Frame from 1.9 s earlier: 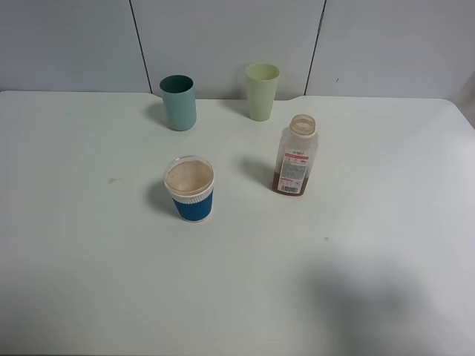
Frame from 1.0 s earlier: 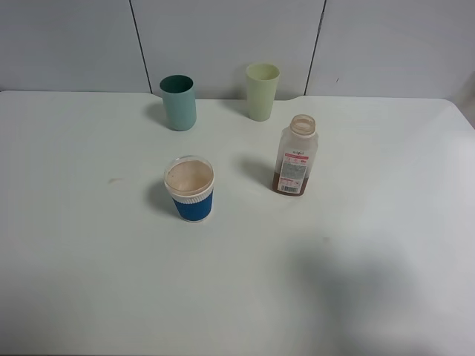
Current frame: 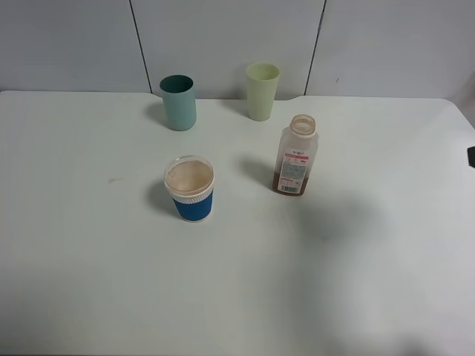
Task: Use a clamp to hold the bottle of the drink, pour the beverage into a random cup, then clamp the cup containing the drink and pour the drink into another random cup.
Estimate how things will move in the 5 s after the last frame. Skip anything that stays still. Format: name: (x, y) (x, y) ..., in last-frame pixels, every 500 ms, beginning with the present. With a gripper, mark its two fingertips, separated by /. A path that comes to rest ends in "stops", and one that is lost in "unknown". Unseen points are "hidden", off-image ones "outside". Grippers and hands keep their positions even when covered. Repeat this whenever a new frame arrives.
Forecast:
black robot gripper: (468, 149)/(474, 100) (438, 156)/(473, 106) (409, 162)/(455, 111) (381, 167)/(424, 116) (353, 172)/(393, 121) (330, 175)/(369, 129) (314, 194)/(345, 143) (314, 196)/(340, 145) (308, 197)/(333, 149) (301, 198)/(325, 153) (289, 195)/(313, 151)

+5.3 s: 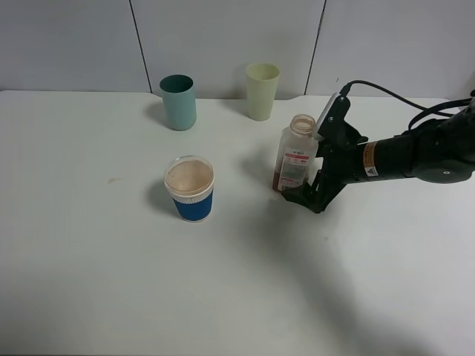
clear plastic drink bottle: (295, 157) (293, 155) (290, 152) (291, 150) (293, 143) (295, 135) (285, 130) (267, 123) (244, 114) (237, 118) (240, 129)
black robot gripper: (282, 193)/(305, 151) (277, 189)/(298, 151) (270, 185)/(288, 152) (276, 176)/(286, 157) (279, 170)/(288, 151) (282, 162)/(290, 144) (275, 159)/(283, 140) (264, 151)/(271, 132) (249, 141)/(255, 122) (249, 141)/(252, 120) (257, 150)/(258, 123)

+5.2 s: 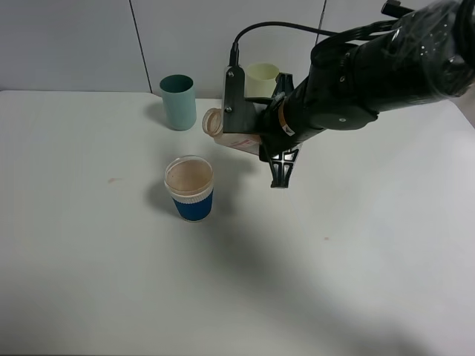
clear plastic drink bottle: (241, 134) (241, 136) (234, 126) (222, 127) (220, 133) (219, 135) (219, 135) (219, 134) stops
black robot gripper: (260, 153)/(260, 124) (261, 153)/(260, 123) (254, 143)/(253, 112) (243, 143)/(242, 111) (245, 146)/(239, 114) (245, 146)/(236, 114) (245, 144)/(235, 113) (245, 142)/(234, 112) (244, 139)/(231, 110) (244, 137)/(229, 108) (247, 134)/(230, 106)

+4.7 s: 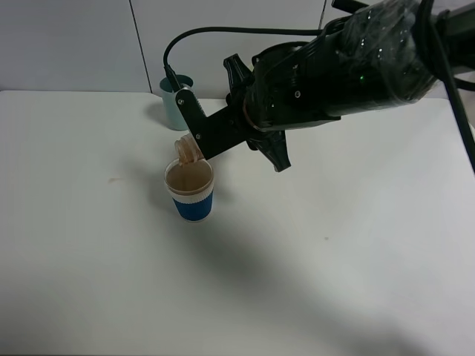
clear plastic drink bottle: (216, 131) (220, 130) (222, 129) (223, 129) (223, 128) (220, 127) (217, 125) (212, 124) (207, 126) (209, 125) (204, 126)
black robot gripper: (244, 136)/(229, 107) (249, 133)/(230, 105) (250, 132)/(231, 104) (251, 130)/(231, 103) (252, 129)/(230, 103) (249, 126)/(227, 101) (245, 124)/(222, 99) (241, 122)/(216, 98) (236, 121)/(210, 99) (237, 120)/(210, 99) (232, 119)/(203, 100)

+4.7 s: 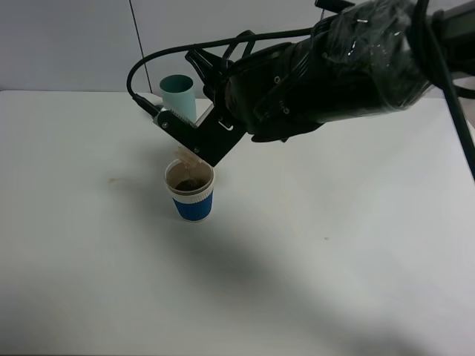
clear plastic drink bottle: (207, 125) (203, 126) (200, 125) (197, 124) (194, 123) (204, 119) (214, 116) (223, 103) (230, 90) (229, 85) (250, 102)
black robot gripper: (235, 119)/(208, 99) (230, 119)/(200, 100) (227, 116)/(196, 99) (223, 113)/(192, 99) (220, 110)/(189, 98) (229, 116)/(207, 95) (239, 121)/(225, 93) (247, 119)/(242, 86) (248, 115)/(254, 84) (243, 114)/(252, 87) (258, 133)/(267, 111)

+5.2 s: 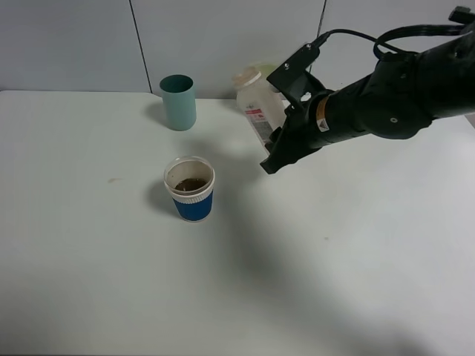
clear plastic drink bottle: (261, 111) (285, 114) (296, 117) (293, 122) (291, 130) (293, 133) (302, 131) (310, 128) (315, 128) stops
black robot gripper: (267, 143)/(275, 122) (283, 146)/(294, 126) (290, 148)/(303, 129) (285, 151)/(300, 134) (281, 155)/(298, 140) (282, 155)/(300, 143) (287, 152)/(306, 141) (292, 149)/(313, 140) (296, 147)/(317, 139) stops

